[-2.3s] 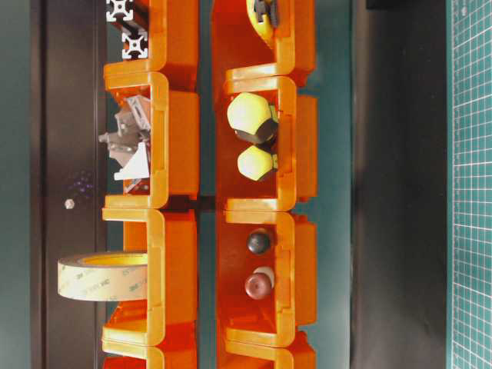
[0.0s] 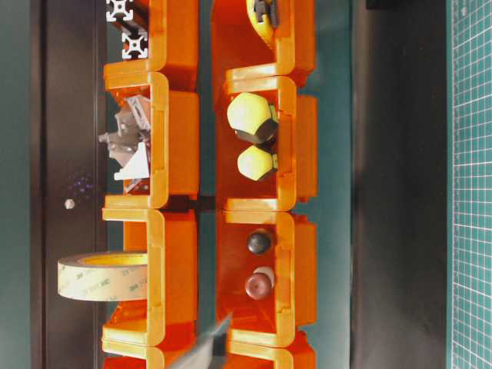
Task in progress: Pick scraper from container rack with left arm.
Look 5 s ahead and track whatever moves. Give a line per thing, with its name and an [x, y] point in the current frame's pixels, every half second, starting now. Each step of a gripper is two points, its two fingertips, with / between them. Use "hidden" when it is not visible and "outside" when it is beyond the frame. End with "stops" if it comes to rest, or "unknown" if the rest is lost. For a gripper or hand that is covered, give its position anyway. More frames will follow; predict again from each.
scraper with wooden handle: [204, 354] [274, 285] [345, 217] [404, 161] [433, 190] [464, 138] [482, 146] stops
black two-finger gripper: outside outside outside [341, 178]/[375, 195] [333, 202]/[437, 234] [427, 317]/[483, 321] outside outside outside outside outside

